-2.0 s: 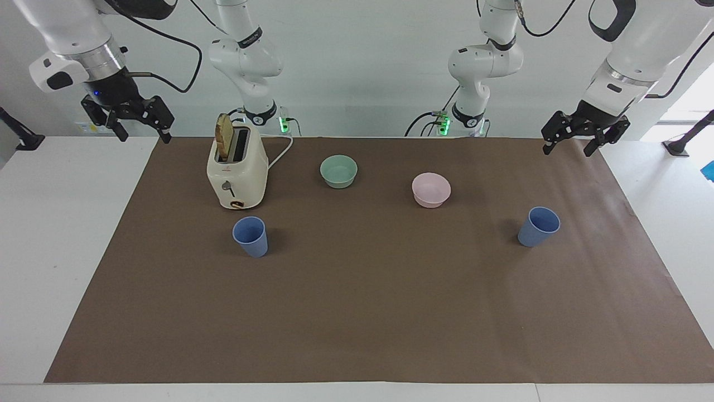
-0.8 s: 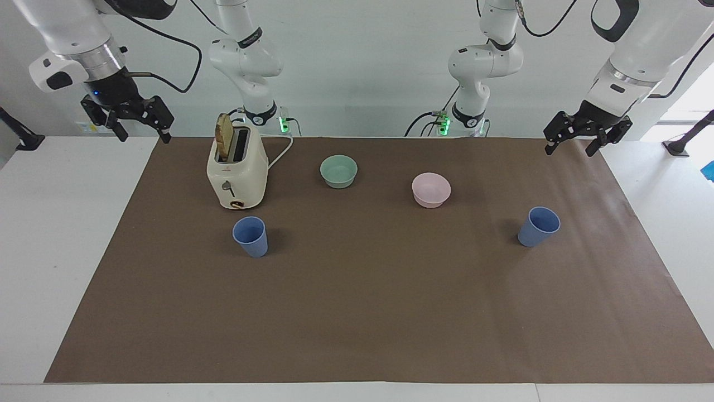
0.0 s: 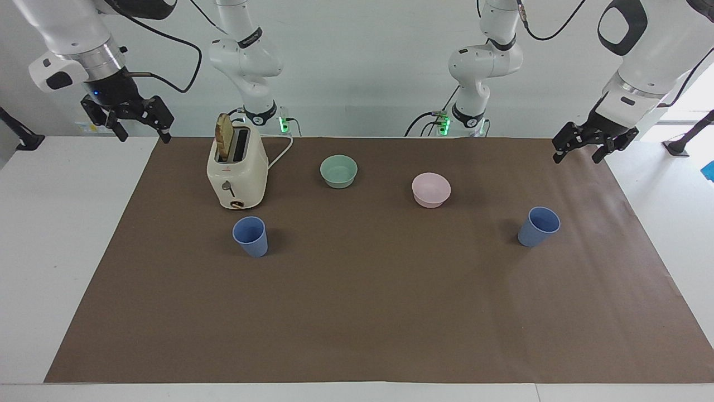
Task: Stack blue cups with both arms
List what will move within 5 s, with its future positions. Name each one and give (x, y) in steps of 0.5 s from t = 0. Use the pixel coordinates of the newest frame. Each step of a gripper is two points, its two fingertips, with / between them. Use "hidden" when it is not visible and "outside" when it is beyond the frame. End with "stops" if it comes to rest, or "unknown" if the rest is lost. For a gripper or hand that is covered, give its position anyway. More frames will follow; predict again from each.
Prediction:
blue cup: (539, 227) (539, 227) (539, 227) (539, 227) (539, 227) (544, 232) (519, 230) (447, 230) (400, 231) (393, 231) (391, 229)
robot's left gripper: (558, 160)/(595, 160) (575, 184)/(609, 181) (572, 215)/(602, 211) (554, 224)/(582, 219) (556, 227)/(570, 224) (565, 225)/(566, 225) (538, 224)/(539, 223) (448, 224)/(449, 224) (414, 224)/(416, 224) (405, 226)/(407, 225) (404, 227)/(409, 225)

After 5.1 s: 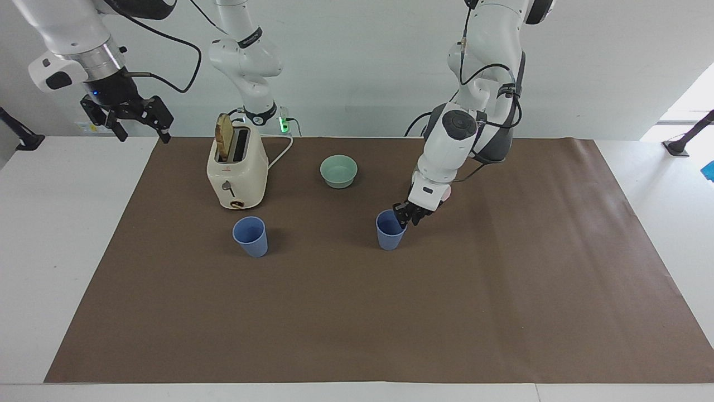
blue cup: (251, 237) (251, 237) (251, 237) (251, 237) (251, 237) (251, 237) (251, 237) (251, 240) (264, 232) (317, 215) (367, 196)
robot's left gripper: (403, 228)/(414, 225) (437, 224)/(467, 217) (500, 198)/(533, 195) (531, 179)/(567, 178) (540, 150)/(579, 150) (542, 146)/(581, 146) (543, 141)/(582, 140) stops
robot's right gripper: (125, 138)/(166, 140) (133, 149)/(173, 150) (166, 192)/(203, 192) (188, 236)/(223, 234) (211, 242)/(244, 239) (217, 239)/(249, 237) (228, 241)/(242, 239) (235, 240)/(237, 240) (245, 230)/(247, 230) (304, 212)/(306, 212) (355, 190)/(357, 190)

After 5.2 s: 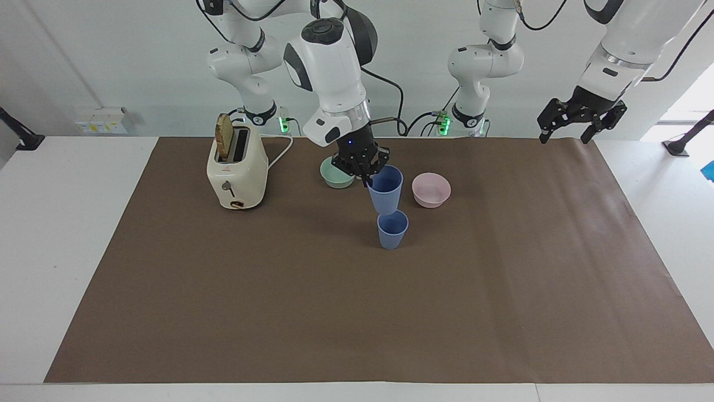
blue cup: (385, 190) (393, 198) (394, 203) (393, 206) (392, 211) (393, 220) stops
robot's right gripper: (367, 185)/(368, 185) (377, 198)/(379, 198) (376, 199)/(378, 199) (375, 204)/(377, 203) (375, 207)/(376, 207) (377, 217)/(379, 217) (368, 217)/(388, 216) (346, 218)/(380, 218) (278, 210)/(315, 210) (210, 185)/(250, 187) (175, 160)/(214, 164)

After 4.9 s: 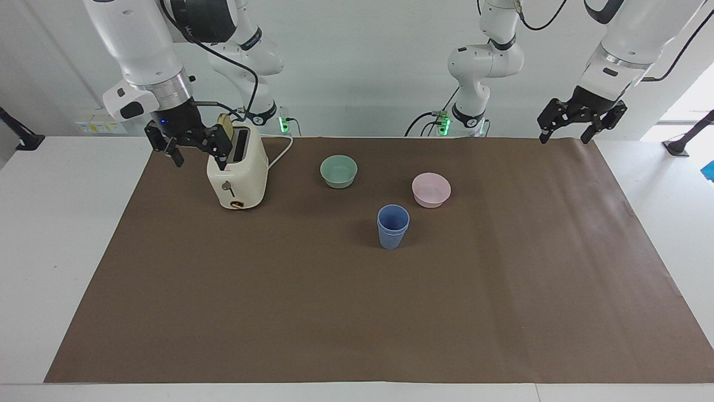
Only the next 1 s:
robot's right gripper: (181, 164)/(221, 167) (154, 144)/(195, 148) (151, 133)/(193, 136)

